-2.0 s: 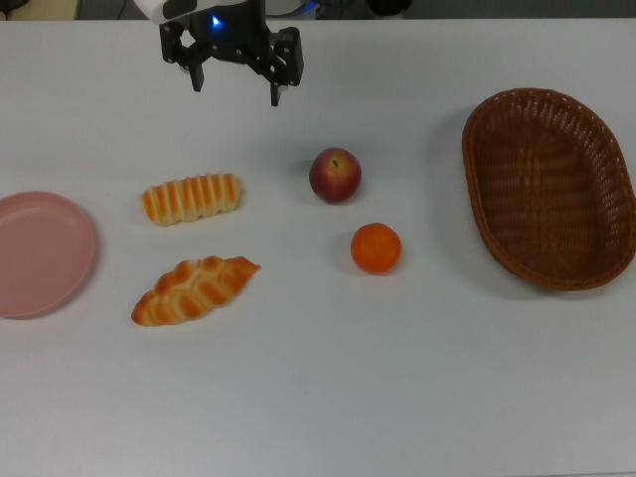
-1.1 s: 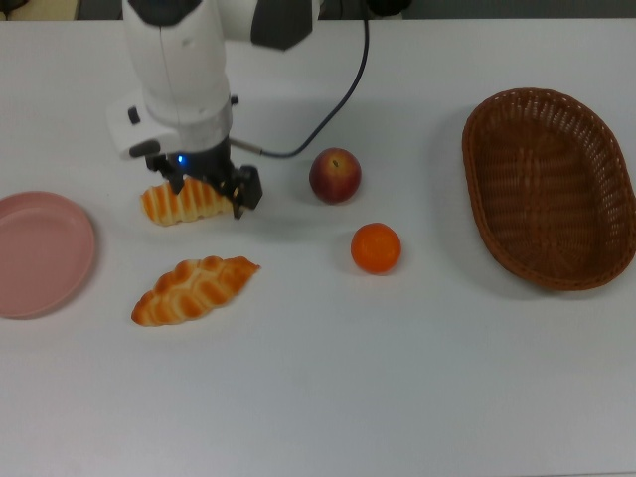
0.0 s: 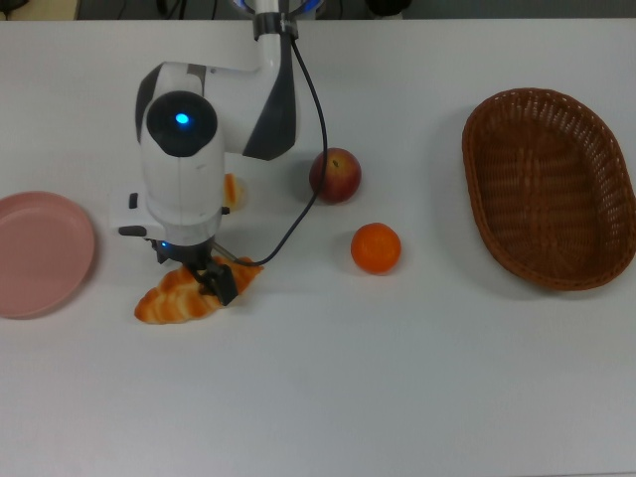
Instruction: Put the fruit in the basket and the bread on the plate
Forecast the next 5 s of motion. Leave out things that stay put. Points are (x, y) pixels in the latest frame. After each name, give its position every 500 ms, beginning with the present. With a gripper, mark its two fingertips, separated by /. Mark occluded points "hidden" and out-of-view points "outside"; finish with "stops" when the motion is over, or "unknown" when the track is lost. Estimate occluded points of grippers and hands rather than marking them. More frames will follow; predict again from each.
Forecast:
braided croissant bread: (197, 290) (199, 291) (126, 282) (49, 260) (55, 275) (65, 285) stops
pink plate: (29, 254) (29, 254) (29, 254) (28, 255) (29, 257) (39, 264) stops
gripper: (163, 262)/(205, 298) (182, 279)/(203, 300) (121, 283)/(127, 291) (21, 244)/(24, 252) (43, 259)/(48, 275) (31, 237)/(48, 277) (157, 195)/(209, 227) (282, 199)/(342, 212) (322, 159)/(381, 165) (314, 161)/(369, 166) (302, 179)/(355, 185)

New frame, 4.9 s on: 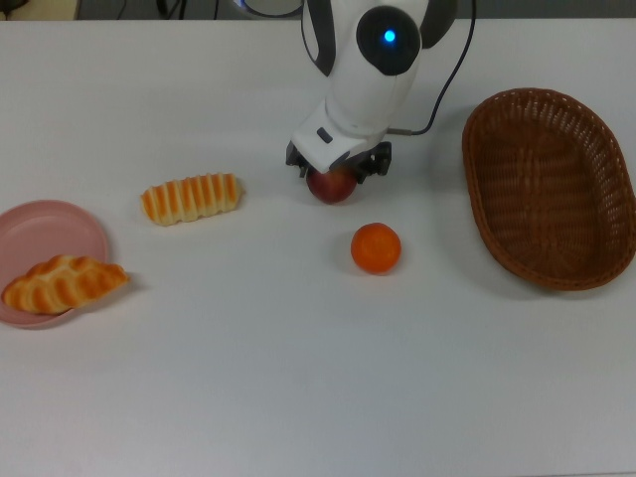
red apple: (332, 176) (333, 170) (378, 136) (492, 111) (529, 131) (504, 162) stops
gripper: (306, 173)/(360, 179) (304, 185)/(352, 191) (341, 142)/(398, 150) (462, 117)/(516, 122) (503, 130)/(556, 136) (504, 133)/(561, 146) (344, 162)/(400, 198) (236, 176)/(275, 220) (187, 166)/(214, 210) (193, 171)/(219, 214) (180, 191)/(196, 220)

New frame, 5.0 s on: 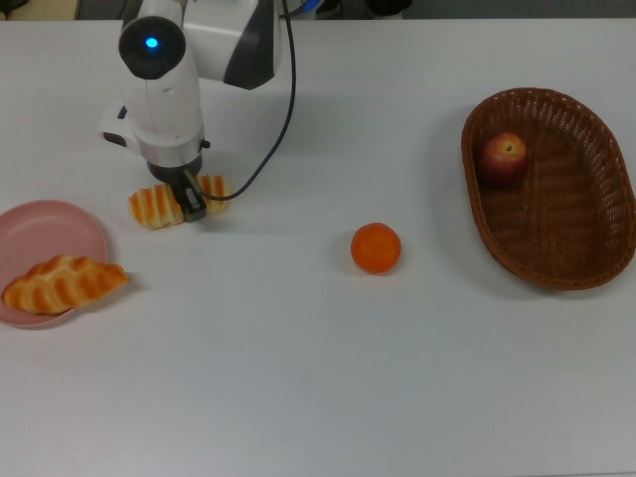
ridged bread roll: (180, 202) (78, 202) (33, 222) (41, 238) (44, 243) stops
orange: (376, 248) (376, 248) (376, 248) (376, 248) (376, 248) (376, 248) (376, 248) (376, 249) (375, 251) (401, 246) (488, 218)
gripper: (178, 193)/(193, 220) (85, 203)/(88, 217) (33, 225)/(34, 238) (35, 221)/(42, 261) (53, 214)/(70, 260) (218, 214)/(262, 252) (337, 220)/(387, 251) (357, 231)/(406, 262) (349, 244)/(395, 273) (362, 250)/(405, 277) (466, 216)/(517, 237)

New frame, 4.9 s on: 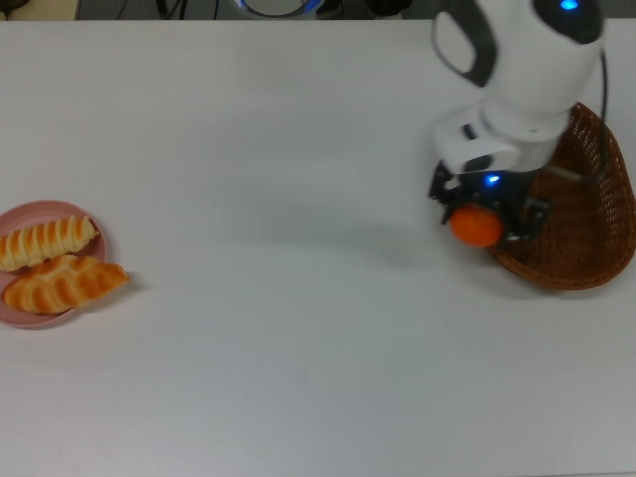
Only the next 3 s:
orange: (477, 221) (526, 211) (533, 198) (525, 210) (522, 215) stops
gripper: (444, 224)/(493, 246) (503, 198)/(561, 219) (495, 187)/(556, 209) (358, 112)/(427, 128) (206, 105)/(278, 120) (181, 102)/(252, 119) (160, 78)/(235, 96)

